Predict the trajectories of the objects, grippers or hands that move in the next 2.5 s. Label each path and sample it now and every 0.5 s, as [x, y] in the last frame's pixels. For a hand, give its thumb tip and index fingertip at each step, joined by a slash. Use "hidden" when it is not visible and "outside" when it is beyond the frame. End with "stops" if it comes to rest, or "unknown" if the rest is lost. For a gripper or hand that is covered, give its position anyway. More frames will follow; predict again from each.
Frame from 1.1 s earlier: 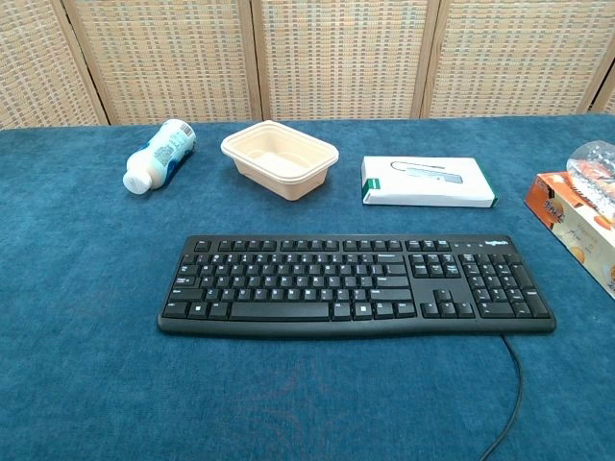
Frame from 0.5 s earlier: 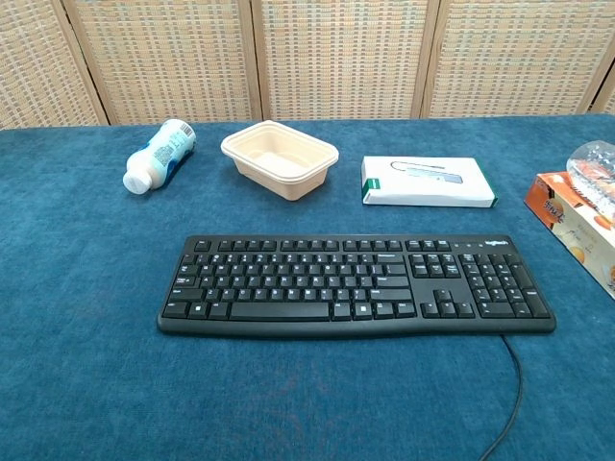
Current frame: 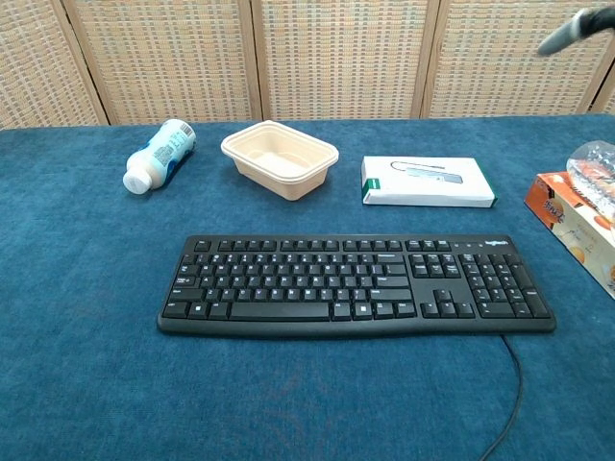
right robot hand: [611, 65]/[540, 51] [508, 203]/[444, 203] [501, 242]/[451, 243] [505, 252]/[462, 256] [509, 244]/[465, 249] [501, 194]/[451, 199]

